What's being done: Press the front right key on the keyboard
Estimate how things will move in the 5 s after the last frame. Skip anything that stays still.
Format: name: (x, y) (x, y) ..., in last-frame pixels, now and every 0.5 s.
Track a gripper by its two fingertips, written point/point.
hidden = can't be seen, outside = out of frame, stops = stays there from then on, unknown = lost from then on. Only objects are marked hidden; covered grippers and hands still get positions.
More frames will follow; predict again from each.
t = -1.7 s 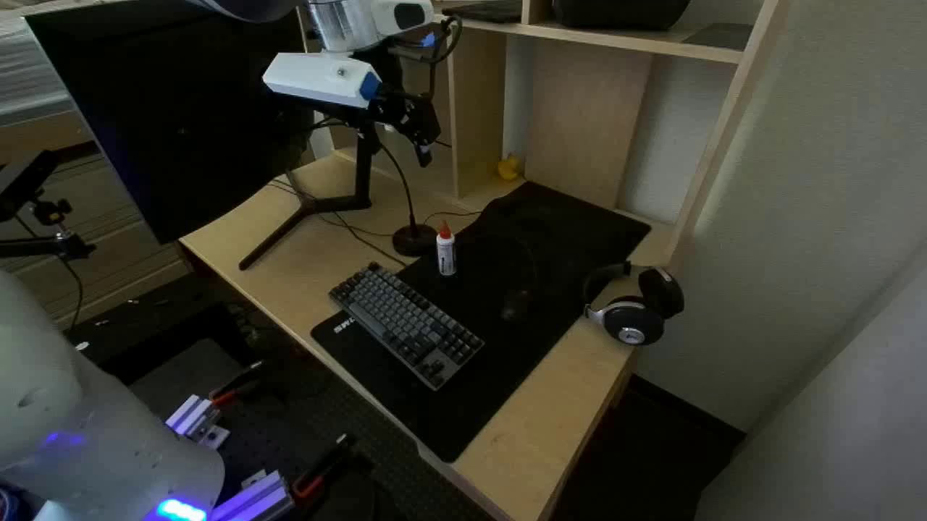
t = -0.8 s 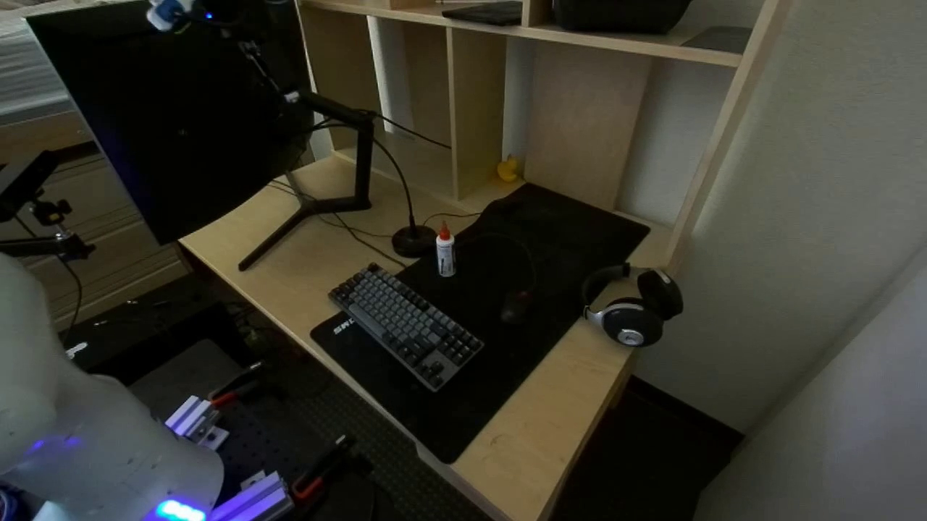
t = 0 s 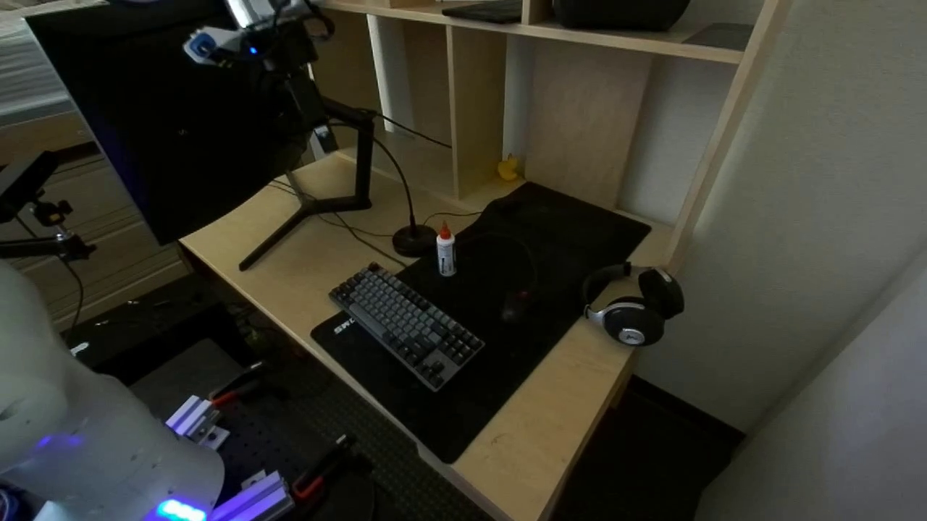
gripper: (333, 146)/(329, 137) (373, 244)/(379, 222) (381, 264)/(389, 241) (417, 368)/(433, 334) (417, 363)/(432, 329) (412, 386)/(429, 354) (412, 385)/(429, 353) (408, 384)/(431, 354) (402, 386)/(426, 358) (390, 387)/(419, 361) (390, 387)/(419, 361)

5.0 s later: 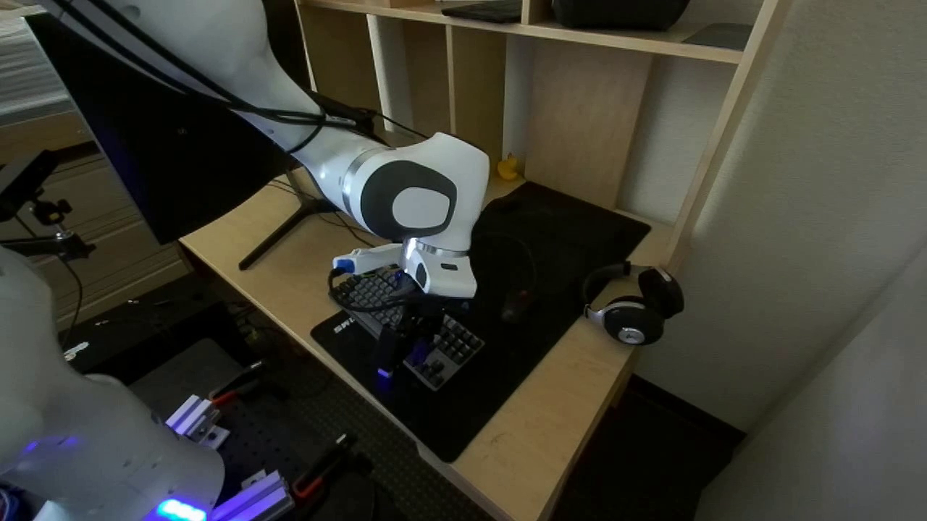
gripper: (390, 387)/(419, 361) (404, 401)/(436, 373) (406, 415)/(438, 385) (406, 412)/(438, 382) (402, 409)/(433, 379) (403, 409)/(435, 380) (403, 409)/(436, 380) (387, 423)/(423, 397) (397, 410)/(431, 382) (398, 407)/(432, 379) (408, 397)/(442, 369)

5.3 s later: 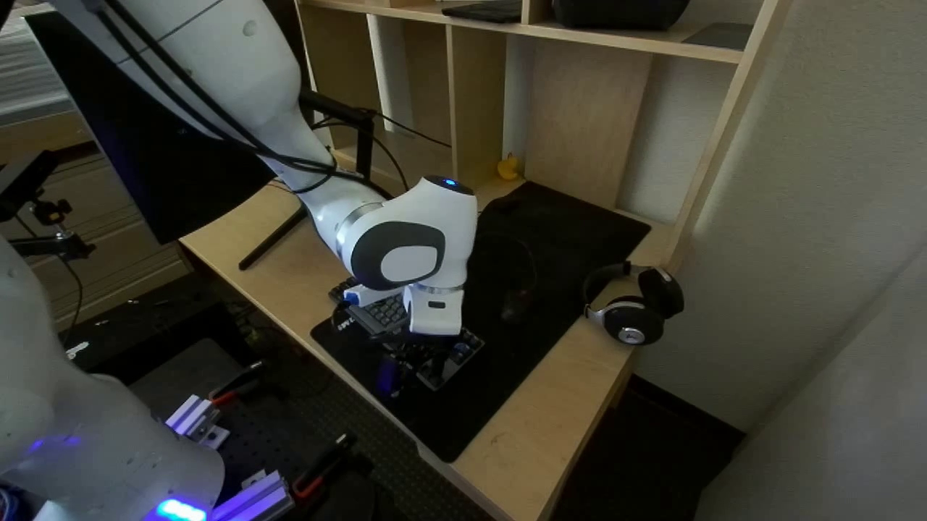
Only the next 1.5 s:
gripper: (400, 402)/(435, 376) (380, 410)/(417, 387) (406, 396)/(441, 369) (406, 396)/(441, 369)

